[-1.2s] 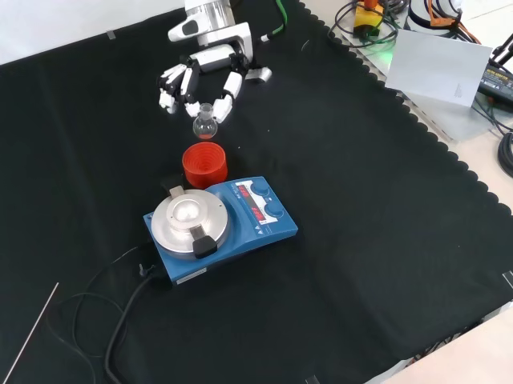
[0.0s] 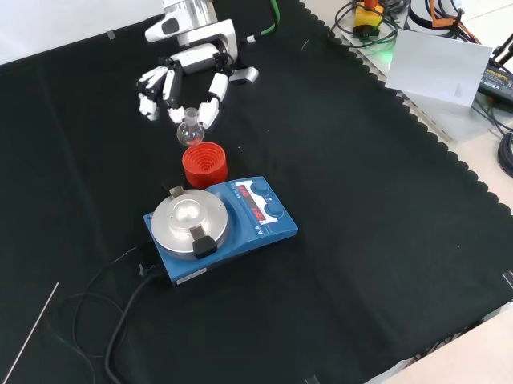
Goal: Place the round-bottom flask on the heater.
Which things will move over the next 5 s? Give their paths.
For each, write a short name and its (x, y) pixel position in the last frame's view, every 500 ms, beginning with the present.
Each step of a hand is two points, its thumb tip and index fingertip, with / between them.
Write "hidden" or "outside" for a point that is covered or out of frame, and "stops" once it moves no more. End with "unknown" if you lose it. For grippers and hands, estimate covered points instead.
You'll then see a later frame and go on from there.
clear round-bottom flask: (191, 130) (185, 151) (191, 171) (194, 180) (194, 186) (191, 193) (189, 198) (187, 200) (187, 204) stops
white robot hand: (203, 125)/(180, 119) (197, 145)/(173, 142) (204, 162)/(179, 163) (206, 172)/(182, 173) (206, 181)/(182, 181) (203, 186)/(178, 187) (201, 190)/(176, 192) (200, 192)/(175, 194) (199, 196)/(174, 197) (198, 198)/(173, 200) (195, 197)/(165, 199)

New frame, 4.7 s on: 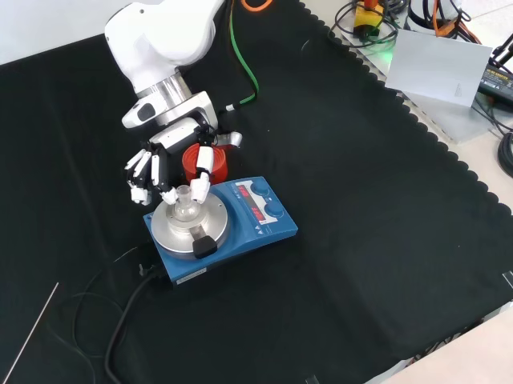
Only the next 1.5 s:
white robot hand: (197, 199)/(172, 201) (193, 196)/(160, 198) (200, 185)/(157, 188) (207, 175)/(154, 178)

